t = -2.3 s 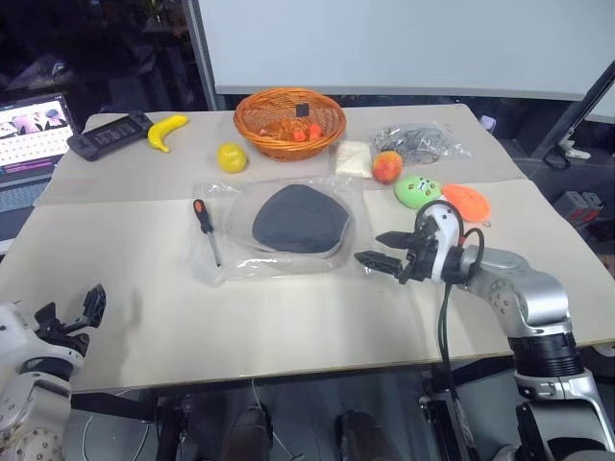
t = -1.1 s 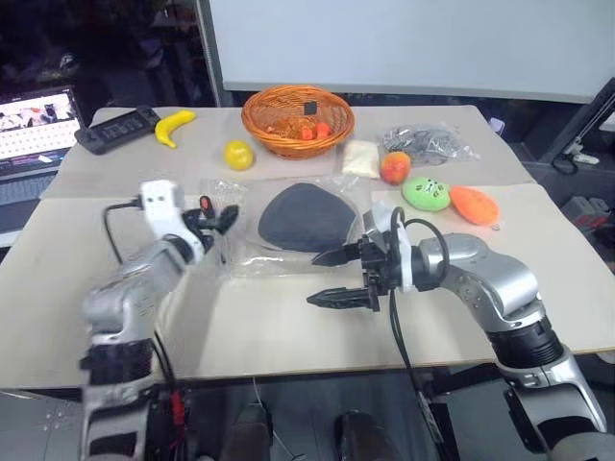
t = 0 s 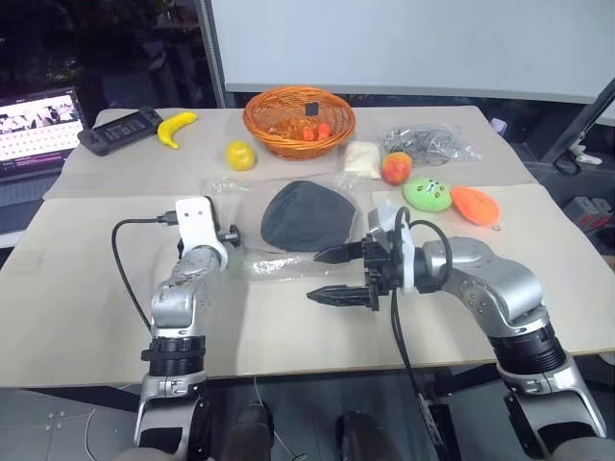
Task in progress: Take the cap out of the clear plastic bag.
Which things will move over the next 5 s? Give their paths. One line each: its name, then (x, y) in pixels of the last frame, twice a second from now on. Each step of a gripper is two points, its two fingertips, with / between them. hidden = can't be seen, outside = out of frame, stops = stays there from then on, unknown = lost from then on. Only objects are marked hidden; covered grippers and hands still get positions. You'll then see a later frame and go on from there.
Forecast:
beige cap with dark lining: (298, 216) (296, 213) (296, 213) (294, 213) (260, 209) (214, 201) (238, 197) (265, 198) stops
clear plastic bag: (288, 226) (288, 226) (287, 227) (284, 227) (241, 215) (195, 205) (224, 210) (250, 215) (246, 218) stops
screwdriver with black and red handle: (214, 228) (215, 229) (216, 230) (211, 230) (148, 205) (95, 189) (194, 201) (258, 215) (244, 227) (240, 228) (243, 239)
yellow-green mango: (239, 156) (239, 156) (239, 156) (238, 157) (233, 155) (222, 148) (222, 134) (226, 127) stops
left gripper: (200, 240)/(229, 236) (208, 244)/(224, 242) (212, 245)/(222, 245) (209, 245)/(216, 245) (151, 224)/(159, 224) (102, 211)/(110, 210) (192, 222)/(200, 222) (247, 229)/(264, 231) (228, 227)/(260, 231) (206, 205)/(242, 215) (215, 214)/(246, 218)
right gripper: (313, 258)/(307, 296) (314, 257)/(307, 294) (315, 255)/(307, 292) (315, 254)/(307, 291) (313, 252)/(305, 289) (309, 252)/(301, 289) (306, 240)/(294, 274) (305, 231)/(291, 262) (307, 229)/(292, 259) (310, 231)/(295, 261) (312, 235)/(298, 266)

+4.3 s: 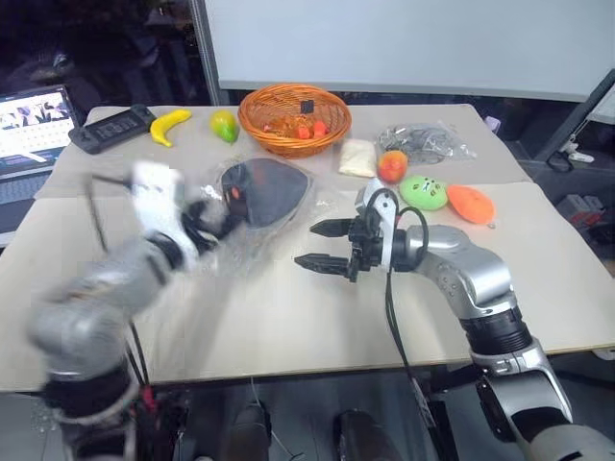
beige cap with dark lining: (263, 200) (263, 199) (263, 198) (263, 198) (260, 199) (254, 201) (262, 198) (259, 198) (252, 199) (244, 201) (240, 202)
clear plastic bag: (242, 217) (243, 218) (244, 218) (244, 219) (241, 220) (236, 220) (241, 218) (238, 218) (232, 219) (223, 221) (218, 222)
screwdriver with black and red handle: (239, 224) (242, 235) (244, 246) (245, 256) (213, 248) (92, 210) (23, 278) (10, 298) hidden hidden hidden
yellow-green mango: (224, 126) (227, 125) (230, 124) (233, 124) (231, 124) (225, 123) (232, 121) (229, 121) (222, 123) (213, 125) (208, 126)
left gripper: (202, 202)/(240, 213) (211, 210)/(244, 217) (221, 219)/(248, 221) (230, 226)/(251, 224) (203, 209)/(215, 207) (63, 154)/(75, 151) (10, 236)/(21, 236) (3, 252)/(25, 246) (36, 210)/(76, 208) (63, 213)/(113, 222) (69, 252)/(116, 274)
right gripper: (309, 230)/(294, 259) (311, 233)/(297, 264) (314, 237)/(300, 269) (315, 240)/(303, 273) (314, 239)/(301, 272) (312, 238)/(299, 272) (308, 240)/(296, 273) (309, 238)/(295, 270) (290, 251)/(282, 291) (260, 252)/(258, 299) (231, 236)/(235, 285)

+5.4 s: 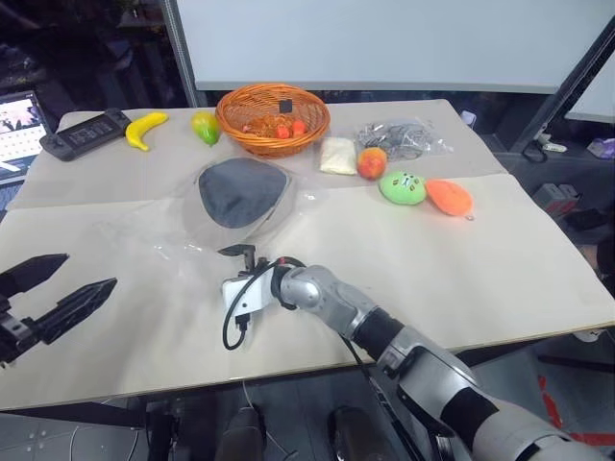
beige cap with dark lining: (237, 203) (241, 204) (244, 206) (280, 207) (293, 210) (302, 210) stops
clear plastic bag: (215, 223) (220, 225) (224, 227) (274, 229) (288, 233) (300, 233) (301, 233) (297, 230) (296, 225) (298, 222) (296, 219)
yellow-green mango: (206, 127) (209, 127) (211, 127) (209, 127) (213, 126) (225, 124) (225, 124) (222, 124) (226, 124) stops
left gripper: (68, 255)/(117, 279) (70, 255)/(118, 279) (78, 254)/(125, 279) (97, 251)/(141, 275) (114, 251)/(155, 276) (217, 230)/(247, 264) (234, 235)/(262, 270) (252, 271)/(277, 305) (282, 277)/(308, 294) (285, 255)/(294, 255) (303, 239)/(312, 243)
right gripper: (217, 252)/(224, 294) (219, 265)/(224, 288) (232, 271)/(236, 277) (327, 253)/(331, 257) (339, 247)/(344, 268) (386, 248)/(381, 282) (311, 235)/(303, 279) (322, 244)/(321, 264) (319, 239)/(321, 244) (317, 231)/(318, 236) (310, 223)/(312, 229)

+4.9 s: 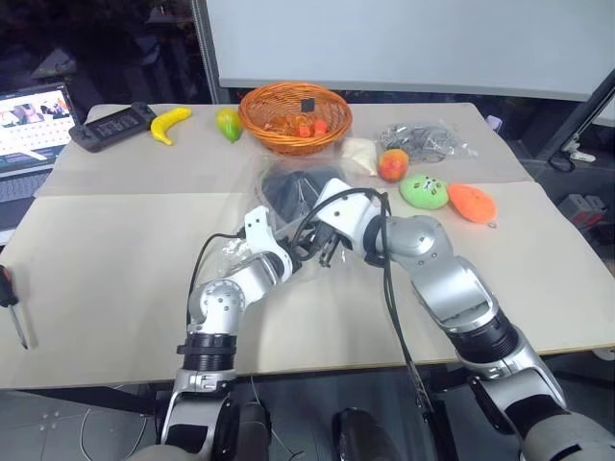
beige cap with dark lining: (303, 206) (303, 206) (299, 202) (283, 198) (275, 234) (274, 232) (276, 235) stops
clear plastic bag: (296, 219) (296, 218) (294, 213) (284, 204) (275, 226) (269, 223) stops
left gripper: (302, 240)/(311, 244) (306, 237)/(314, 241) (301, 238)/(306, 241) (274, 236)/(277, 239) (268, 266)/(271, 269) (249, 264)/(251, 269) (255, 265)/(251, 279) (260, 265)/(252, 288) (270, 267)/(260, 293) (276, 273)/(268, 296) (275, 279)/(276, 283)

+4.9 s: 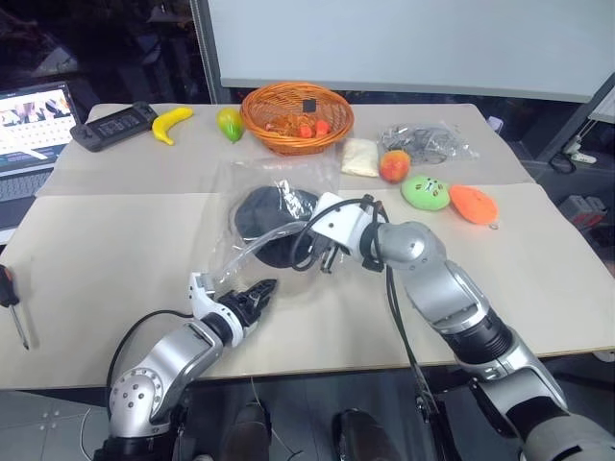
beige cap with dark lining: (278, 238) (275, 235) (258, 246) (281, 342) (266, 352) (269, 285) (220, 276) (108, 168) (141, 161) (192, 218) (187, 224)
clear plastic bag: (268, 225) (268, 225) (258, 230) (216, 264) (202, 255) (192, 187) (213, 187) (239, 197) (237, 207) (245, 223) (245, 233)
screwdriver with black and red handle: (12, 305) (12, 305) (9, 308) (6, 311) (3, 319) (1, 341) hidden (2, 336) hidden (1, 336) (2, 332)
yellow-green mango: (230, 124) (230, 124) (227, 124) (223, 122) (218, 122) (209, 121) (204, 122) (210, 121) (206, 119) (212, 120) (210, 130)
left gripper: (276, 279)/(277, 283) (272, 278)/(274, 280) (249, 294)/(252, 297) (239, 405)/(241, 409) (220, 418)/(221, 422) (238, 337)/(239, 340) (159, 319)/(160, 323) (35, 231)/(37, 241) (92, 197)/(96, 203) (165, 263)/(172, 262) (156, 257)/(174, 280)
right gripper: (308, 228)/(310, 233) (308, 228)/(310, 233) (308, 228)/(310, 233) (298, 241)/(300, 247) (289, 243)/(291, 249) (207, 209)/(209, 215) (253, 190)/(254, 196) (283, 189)/(284, 195) (279, 208)/(281, 214) (279, 226)/(281, 231) (308, 220)/(294, 251)

